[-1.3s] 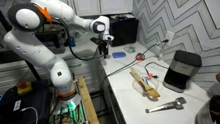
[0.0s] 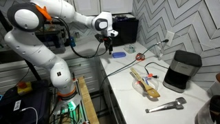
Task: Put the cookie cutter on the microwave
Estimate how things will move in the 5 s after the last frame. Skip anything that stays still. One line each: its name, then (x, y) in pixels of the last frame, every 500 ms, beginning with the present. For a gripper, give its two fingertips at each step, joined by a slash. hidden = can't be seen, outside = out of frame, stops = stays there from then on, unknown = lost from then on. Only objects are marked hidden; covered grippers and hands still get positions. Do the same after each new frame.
red-rimmed metal cookie cutter: (140, 57) (140, 57) (140, 57) (140, 57) (140, 57) (140, 57) (140, 57) (140, 57) (141, 57) (138, 45) (134, 31)
gripper: (110, 55)/(107, 51) (124, 49)/(122, 44) (126, 47)/(124, 44) (130, 47)/(129, 43) (136, 53)/(139, 49) (134, 56)/(138, 52) (136, 59)/(139, 55) (137, 61)/(139, 58) (138, 60)/(138, 59) (137, 51)/(137, 50) (132, 32)/(132, 32)

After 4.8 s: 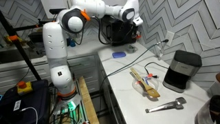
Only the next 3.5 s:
red-rimmed metal cookie cutter: (136, 35) (130, 23) (118, 8) (119, 8) (120, 8) (120, 8) (121, 12) (122, 15)
gripper: (135, 39)/(135, 38) (131, 29)/(131, 28) (119, 13)/(119, 12) (118, 11)/(118, 10) (122, 14)/(122, 13) (121, 12)/(121, 11) (122, 15)/(122, 14) (124, 16)/(121, 13)

